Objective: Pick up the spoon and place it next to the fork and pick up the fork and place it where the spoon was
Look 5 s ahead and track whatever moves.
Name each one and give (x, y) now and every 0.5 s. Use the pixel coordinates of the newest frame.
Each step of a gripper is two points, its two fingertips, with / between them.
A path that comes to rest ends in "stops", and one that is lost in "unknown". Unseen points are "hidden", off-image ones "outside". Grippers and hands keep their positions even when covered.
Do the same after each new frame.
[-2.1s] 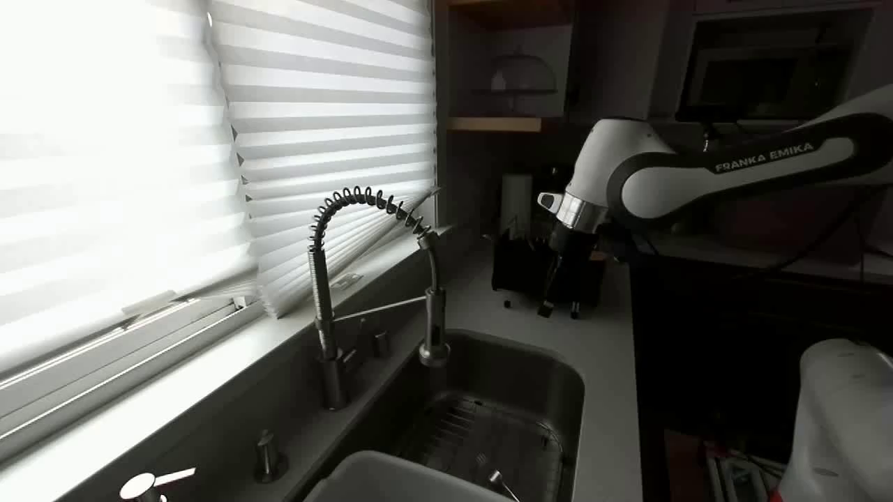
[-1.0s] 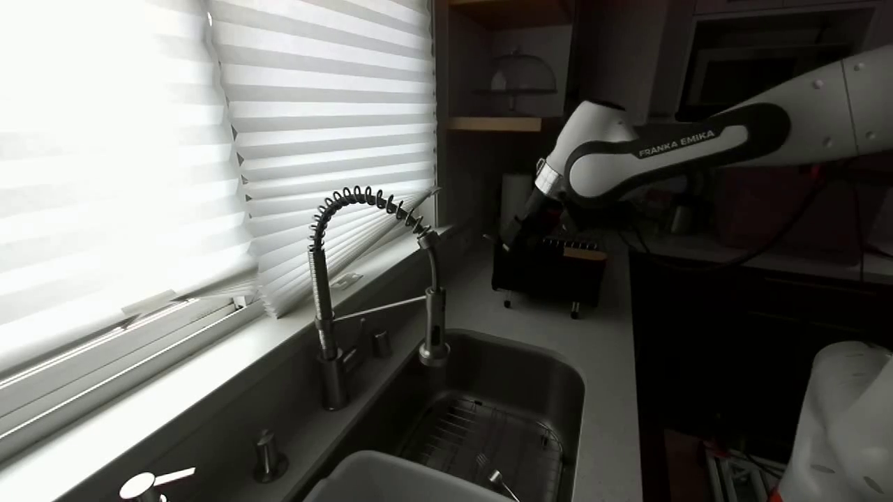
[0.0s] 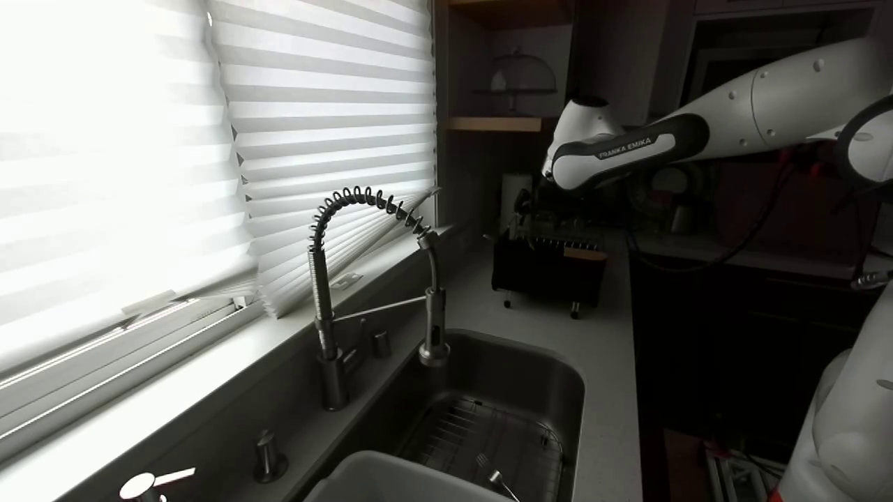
metal fork: (530, 243) (530, 243) (530, 243) (530, 243) (530, 243) (530, 243) (530, 229) (530, 210) (530, 191) (518, 199) (507, 211)
gripper: (554, 229)/(522, 225) (555, 234)/(523, 229) (545, 235)/(514, 231) (541, 236)/(511, 233) (537, 239)/(521, 238) (530, 240)/(528, 240) (530, 227)/(528, 226) (534, 198)/(532, 198) (529, 176)/(527, 176) (518, 186)/(516, 185) (507, 198)/(506, 197)

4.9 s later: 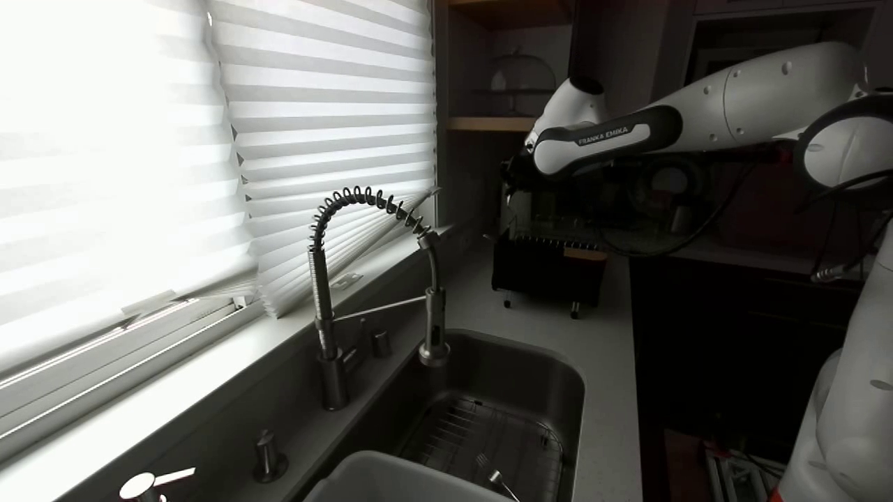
metal fork: (508, 208) (505, 220) (502, 237) stops
gripper: (509, 195)/(508, 194) (508, 204)/(506, 204) (517, 213)/(505, 208) (523, 216)/(495, 206) (521, 221)/(492, 211) (520, 220)/(490, 213) (512, 225)/(483, 225) (506, 233)/(480, 238) (499, 237)/(483, 241) (494, 233)/(487, 235) (494, 224)/(488, 226)

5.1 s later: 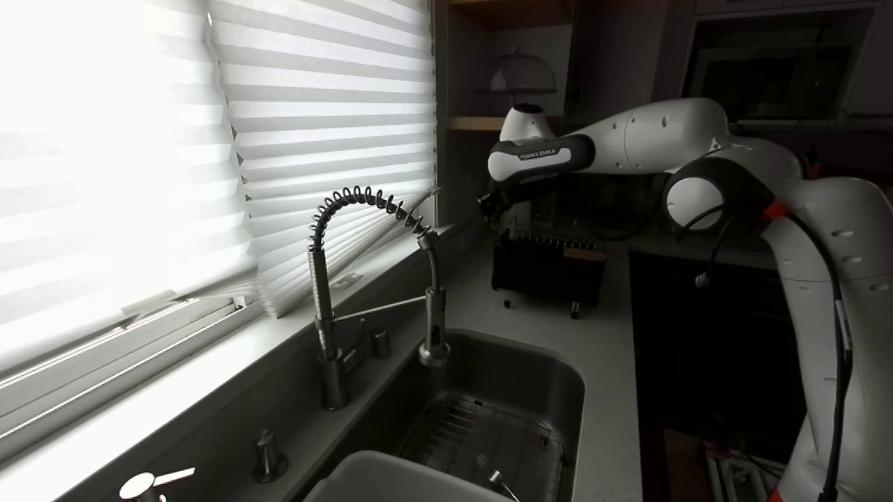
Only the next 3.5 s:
metal spoon: (498, 241) (503, 229) (508, 218) (516, 214) (523, 213) (530, 217) (531, 224) (527, 235)
gripper: (494, 221)/(488, 223) (498, 201)/(491, 202) (506, 191)/(499, 193) (514, 187)/(507, 188) (520, 186)/(513, 188) (527, 191)/(520, 193) (531, 194)/(523, 197) (539, 191)/(518, 198)

